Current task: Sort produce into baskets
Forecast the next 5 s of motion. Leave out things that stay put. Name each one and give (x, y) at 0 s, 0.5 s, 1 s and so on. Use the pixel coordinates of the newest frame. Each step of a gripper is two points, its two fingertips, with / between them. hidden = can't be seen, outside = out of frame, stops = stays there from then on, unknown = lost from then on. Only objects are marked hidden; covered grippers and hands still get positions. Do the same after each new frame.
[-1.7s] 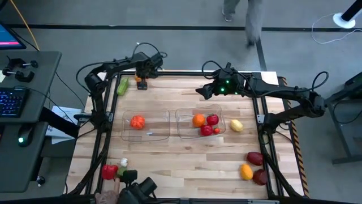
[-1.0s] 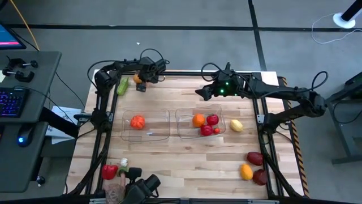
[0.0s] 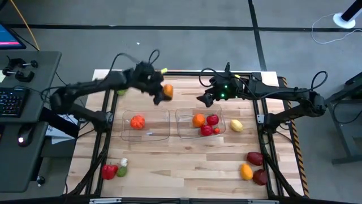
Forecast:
orange bell pepper: (167, 92) (159, 105) (151, 118) (150, 121) (155, 131) (156, 128) stops
yellow lemon: hidden hidden hidden hidden hidden (234, 80) (234, 80) (234, 81) (229, 84) (204, 93) (190, 109)
robot's left gripper: (168, 93)/(171, 99) (177, 110)/(178, 117) (152, 123)/(155, 129) (149, 121)/(152, 129) (153, 116)/(157, 126) (157, 87)/(164, 96) (157, 89)/(164, 97) (157, 89)/(164, 97) (157, 88)/(164, 96) (155, 83)/(164, 91) (157, 86)/(167, 93)
robot's right gripper: (197, 97)/(205, 92) (202, 90)/(209, 84) (201, 90)/(208, 84) (200, 89)/(208, 83) (202, 82)/(210, 76) (229, 82)/(240, 86) (233, 74)/(242, 81) (233, 77)/(242, 84) (234, 80)/(238, 81) (199, 104)/(202, 102) (185, 123)/(186, 119)

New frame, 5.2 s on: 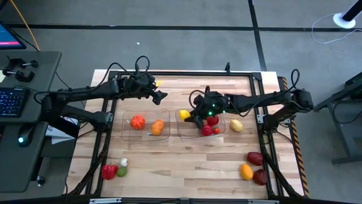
yellow lemon: (184, 115) (185, 117) (186, 120) (187, 122) (186, 123) (187, 123) (187, 123) (187, 123) (187, 118) stops
pale yellow pear: (236, 125) (236, 125) (236, 125) (236, 125) (236, 125) (236, 124) (226, 116) (196, 112) (188, 134) stops
robot's left gripper: (158, 87)/(167, 94) (158, 87)/(167, 94) (158, 86)/(167, 93) (158, 86)/(167, 93) (158, 86)/(167, 94) (157, 85)/(167, 93) (160, 89)/(168, 97) (165, 98)/(169, 106) (164, 95)/(164, 103) (136, 142)/(140, 149) (117, 163)/(128, 173)
robot's right gripper: (185, 119)/(186, 116) (187, 120)/(189, 115) (188, 119)/(192, 112) (220, 117)/(227, 109) (235, 130)/(242, 122) (233, 130)/(240, 123) (227, 113)/(231, 109) (197, 114)/(202, 109) (192, 128)/(194, 121) (192, 108)/(195, 100) (193, 103)/(197, 94)

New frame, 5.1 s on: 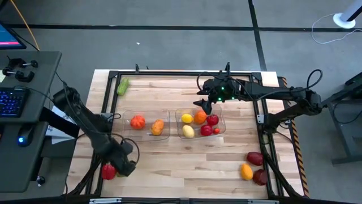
white garlic bulb: hidden hidden hidden hidden (139, 145) (156, 124) (162, 130) (162, 135) stops
robot's left gripper: (116, 160)/(127, 170) (119, 156)/(128, 168) (119, 156)/(125, 167) (123, 161)/(124, 165) (145, 126)/(147, 132) (161, 114)/(163, 120) (148, 121)/(151, 129) (130, 88)/(139, 93) (120, 86)/(129, 91) (118, 86)/(128, 90) (124, 90)/(130, 94)

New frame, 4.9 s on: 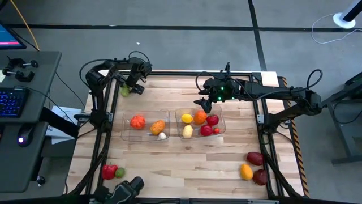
light green gourd: (126, 88) (152, 88) (151, 116) (143, 124) (140, 130) (137, 135) (140, 135) stops
yellow-orange mango: (246, 172) (246, 172) (246, 172) (246, 172) (246, 172) (246, 172) hidden hidden hidden (216, 137) (185, 128)
robot's left gripper: (123, 89)/(129, 93) (150, 87)/(155, 90) (146, 116)/(147, 124) (140, 120)/(141, 131) (140, 114)/(146, 129) (161, 132)/(167, 145) (165, 128)/(168, 142) (154, 107)/(158, 121) (154, 106)/(158, 120) (153, 102)/(158, 115) (153, 102)/(158, 115)
robot's right gripper: (194, 102)/(198, 94) (194, 100)/(198, 92) (194, 99)/(199, 92) (193, 102)/(198, 97) (207, 111)/(211, 103) (226, 134)/(229, 125) (235, 174)/(242, 165) (242, 175)/(253, 171) (243, 171)/(252, 168) (213, 135)/(222, 131) (190, 124)/(199, 115)

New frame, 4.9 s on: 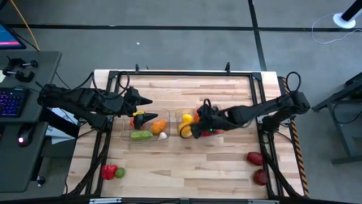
green lime: (119, 172) (119, 172) (119, 172) hidden hidden hidden (136, 135) (147, 126) (155, 120) (155, 120) hidden
robot's left gripper: (153, 102)/(158, 114) (146, 119)/(150, 131) (127, 160)/(131, 175) (119, 165)/(121, 180) (117, 165)/(119, 181) (118, 167)/(118, 176) (137, 144)/(139, 153) (142, 110)/(148, 118) (141, 117)/(146, 124) (140, 116)/(148, 120) (152, 118)/(160, 118)
robot's right gripper: (190, 125)/(199, 117) (199, 119)/(208, 110) (203, 118)/(213, 108) stops

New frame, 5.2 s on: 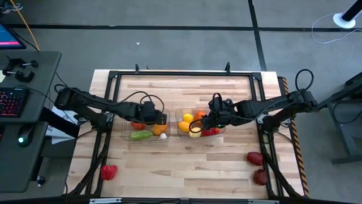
green lime: hidden hidden hidden hidden (178, 114) (187, 123) (187, 132) (184, 134) stops
dark red oblong fruit: (255, 158) (255, 158) (255, 158) (255, 158) (255, 158) (255, 158) (255, 158) (255, 158) (248, 154) (235, 147) (223, 139)
robot's left gripper: (153, 119)/(161, 120) (150, 118)/(158, 119) (152, 119)/(160, 120) (157, 111)/(162, 112) (180, 112)/(184, 115) (189, 114)/(192, 118) (188, 114)/(192, 119) (183, 126)/(187, 131) (191, 117)/(189, 121) (173, 115)/(165, 122) (162, 129)/(150, 134)
robot's right gripper: (202, 116)/(212, 108) (202, 115)/(212, 107) (201, 115)/(212, 107) (201, 115)/(212, 107) (202, 114)/(212, 106) (208, 115)/(217, 106) (209, 116)/(219, 108) (231, 146)/(239, 136) (256, 161)/(266, 151) (252, 162)/(260, 152) (231, 160)/(238, 152)

